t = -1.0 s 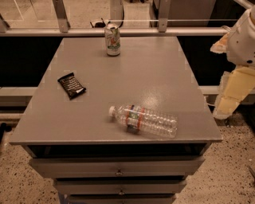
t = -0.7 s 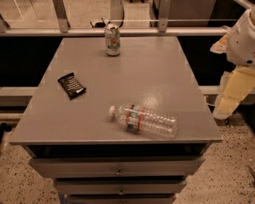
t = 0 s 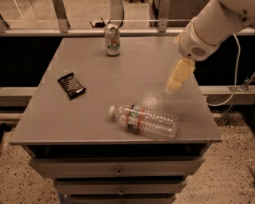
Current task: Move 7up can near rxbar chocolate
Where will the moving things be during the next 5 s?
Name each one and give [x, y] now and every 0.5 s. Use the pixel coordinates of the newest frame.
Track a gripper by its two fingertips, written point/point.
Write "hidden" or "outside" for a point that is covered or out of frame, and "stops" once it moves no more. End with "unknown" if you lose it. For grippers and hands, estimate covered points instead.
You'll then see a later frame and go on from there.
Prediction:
7up soda can: [113, 39] [113, 39] [113, 39] [113, 39] [113, 39] [113, 39] [113, 39] [113, 39] [114, 39] [108, 41] [101, 43]
robot gripper: [169, 92]/[174, 41] [154, 79]/[165, 34] [139, 67]/[155, 26] [125, 56]/[145, 20] [112, 48]/[133, 18] [103, 44]/[123, 18] [100, 46]/[115, 24] [103, 46]/[114, 27] [107, 40]/[112, 31] [101, 43]/[106, 33] [96, 45]/[101, 34]

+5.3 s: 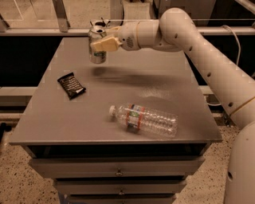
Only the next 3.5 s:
7up soda can: [97, 45] [90, 52] [83, 59] [82, 63] [81, 66] stops
robot gripper: [92, 47]/[97, 35] [85, 55]/[90, 41] [79, 63]/[84, 48] [77, 66]/[82, 51] [76, 70]/[81, 55] [89, 73]/[100, 49] [103, 75]/[119, 44] [112, 76]/[131, 40]

